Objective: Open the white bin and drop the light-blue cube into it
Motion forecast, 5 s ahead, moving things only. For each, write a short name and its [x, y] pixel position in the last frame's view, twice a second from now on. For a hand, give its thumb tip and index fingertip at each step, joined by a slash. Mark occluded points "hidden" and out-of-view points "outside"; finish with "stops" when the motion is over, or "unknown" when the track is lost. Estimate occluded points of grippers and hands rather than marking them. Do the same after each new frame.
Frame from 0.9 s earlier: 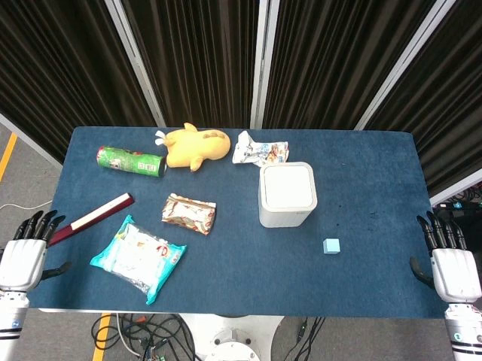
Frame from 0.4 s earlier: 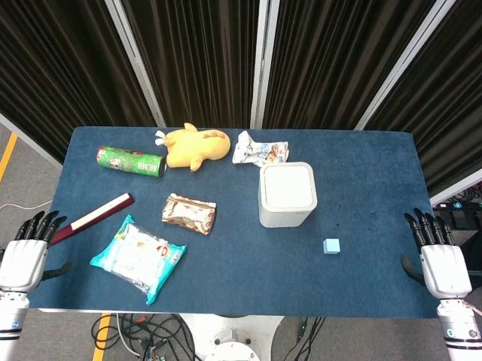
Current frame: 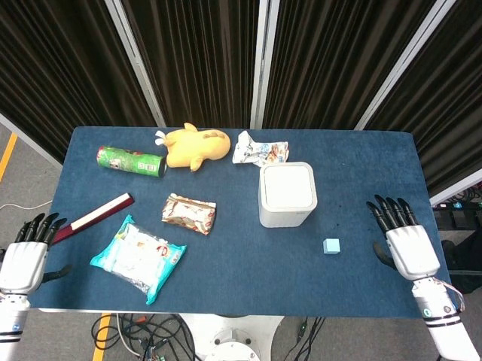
light-blue cube: [331, 246] [331, 246] [331, 246] [331, 246] [331, 246] [331, 246] [331, 246] [331, 246] [333, 244] [334, 227] [320, 194]
left robot hand: [71, 266]/[66, 219] [68, 268]/[64, 221] [65, 270]/[61, 222] [66, 270]/[62, 222] [69, 271]/[65, 223] [69, 271]/[63, 223] [63, 273]/[59, 224] stops
right robot hand: [375, 243]/[368, 202] [319, 227]/[301, 190] [300, 225]/[282, 191] [304, 218]/[288, 183] [334, 239]/[321, 202] [343, 262]/[330, 226] [337, 258]/[324, 223] [331, 255]/[322, 232] [332, 253]/[325, 235] [333, 236]/[328, 221] [319, 205]/[313, 187]

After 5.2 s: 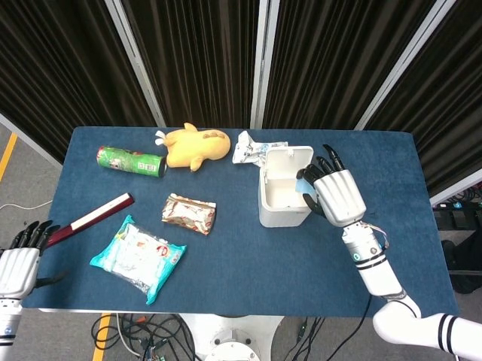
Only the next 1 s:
light-blue cube: [306, 185] [294, 205] [294, 205]
right robot hand: [304, 195]/[297, 177] [336, 215]/[332, 164] [423, 274]/[441, 229]

